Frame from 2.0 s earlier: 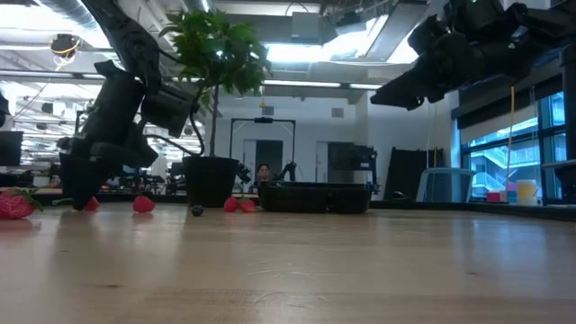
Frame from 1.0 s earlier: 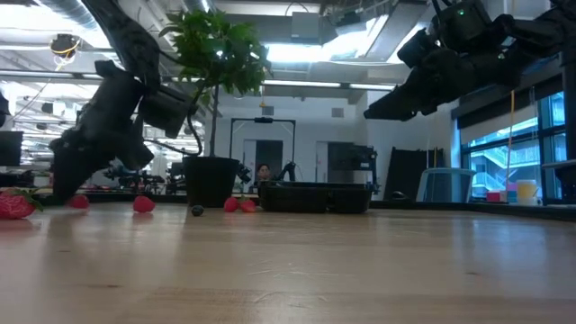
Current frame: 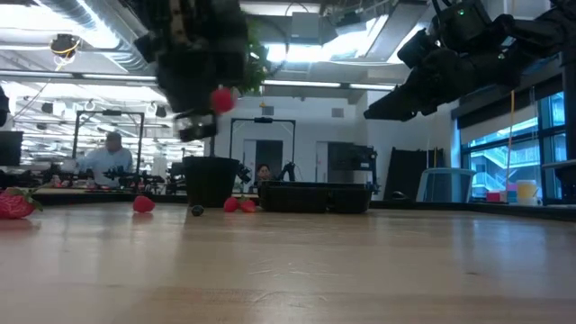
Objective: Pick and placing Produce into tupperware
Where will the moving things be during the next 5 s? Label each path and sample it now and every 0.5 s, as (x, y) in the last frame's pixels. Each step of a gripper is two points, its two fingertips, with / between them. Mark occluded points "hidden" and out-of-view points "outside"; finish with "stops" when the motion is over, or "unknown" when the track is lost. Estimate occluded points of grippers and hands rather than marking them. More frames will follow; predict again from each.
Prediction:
red strawberry with long stem: (222, 99) (321, 110) hidden hidden hidden hidden hidden hidden hidden hidden hidden
robot's left gripper: (203, 113)/(203, 113) (311, 128)/(311, 128) (308, 164)/(308, 164) (298, 171)/(298, 171) (300, 176)/(300, 176) (298, 173)/(303, 178) (291, 148)/(297, 153) (236, 140)/(241, 143) (213, 145)/(213, 144) (165, 158)/(162, 157) (131, 164)/(128, 163)
robot's right gripper: (370, 109)/(364, 115) (372, 113)/(366, 118) (374, 116)/(368, 122) (374, 117)/(368, 122) (376, 120)/(370, 125) (376, 120)/(370, 126) (375, 121)/(377, 122) (391, 116)/(397, 116) stops

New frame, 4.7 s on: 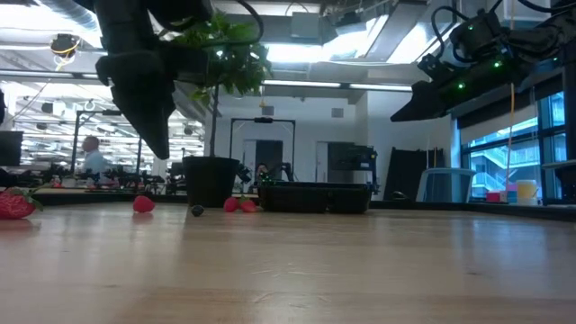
robot's left gripper: (165, 158)/(162, 157) (101, 164)/(98, 164) (71, 162)/(68, 160) (59, 163)/(54, 165) (56, 170)/(51, 171) (36, 190)/(32, 193) (46, 191)/(43, 194) stops

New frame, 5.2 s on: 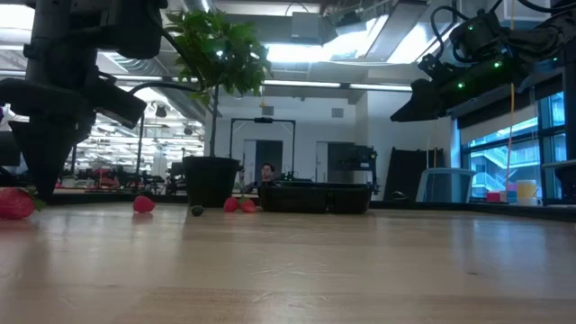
large leafy red strawberry: (16, 203) (144, 170) (255, 138) (306, 134) (308, 157) hidden hidden hidden hidden hidden hidden
robot's left gripper: (47, 192)/(47, 192) (141, 161)/(141, 161) (268, 109)/(268, 109) (306, 120)/(306, 120) (315, 151)/(315, 151) (310, 166)/(310, 166) (310, 168)/(310, 170) (307, 150)/(310, 160) (276, 112)/(278, 120) (201, 122)/(203, 120) (151, 162)/(148, 164)

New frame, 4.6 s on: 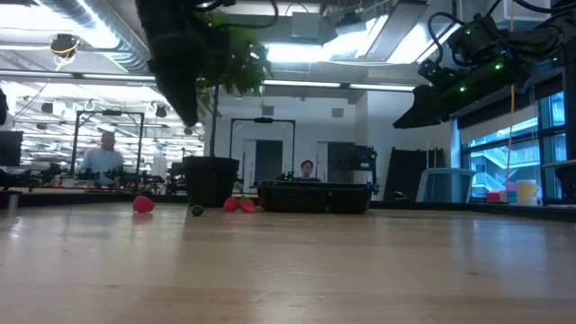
small red strawberry: (143, 204) (143, 204) (143, 204) (143, 204) (143, 204) (143, 204) (143, 204) (143, 204) (175, 185) (227, 153) (279, 122)
robot's left gripper: (191, 126)/(193, 125) (141, 172)/(138, 175) (147, 192)/(149, 194) (149, 191)/(153, 194) (149, 191)/(154, 194) (148, 192)/(154, 194) (142, 199)/(148, 202) (138, 213)/(141, 217) (145, 210)/(146, 212) (202, 176)/(202, 176) (286, 125)/(289, 124)

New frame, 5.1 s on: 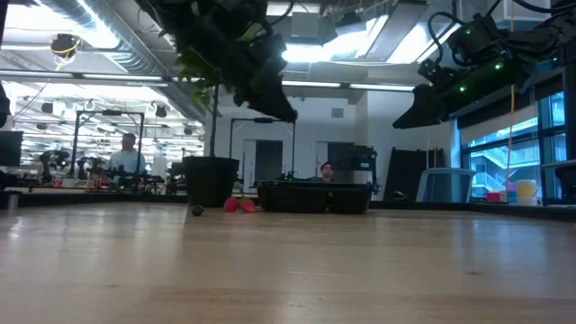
robot's left gripper: (290, 121)/(294, 120) (293, 166)/(298, 167) (295, 172)/(300, 173) (297, 172)/(302, 172) (297, 172)/(302, 172) (295, 171)/(304, 172) (281, 155)/(288, 156) (233, 157)/(237, 157) (233, 158)/(235, 160) (232, 160)/(233, 161) (238, 175)/(238, 176)

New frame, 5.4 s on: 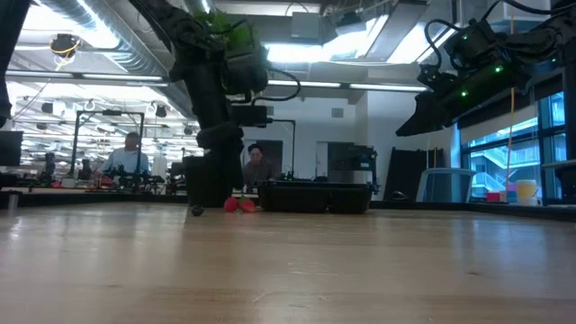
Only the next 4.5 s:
small red strawberry: (231, 204) (231, 204) (231, 204) (232, 204) (233, 202) (234, 198) (236, 194) (268, 158) hidden hidden
robot's left gripper: (241, 187)/(238, 190) (232, 206)/(229, 210) (231, 210)/(228, 214) (230, 212)/(228, 214) (231, 212)/(229, 214) (231, 212)/(229, 214) (234, 200)/(233, 201) (267, 167)/(268, 167) (282, 154)/(285, 154) (286, 180)/(289, 181)

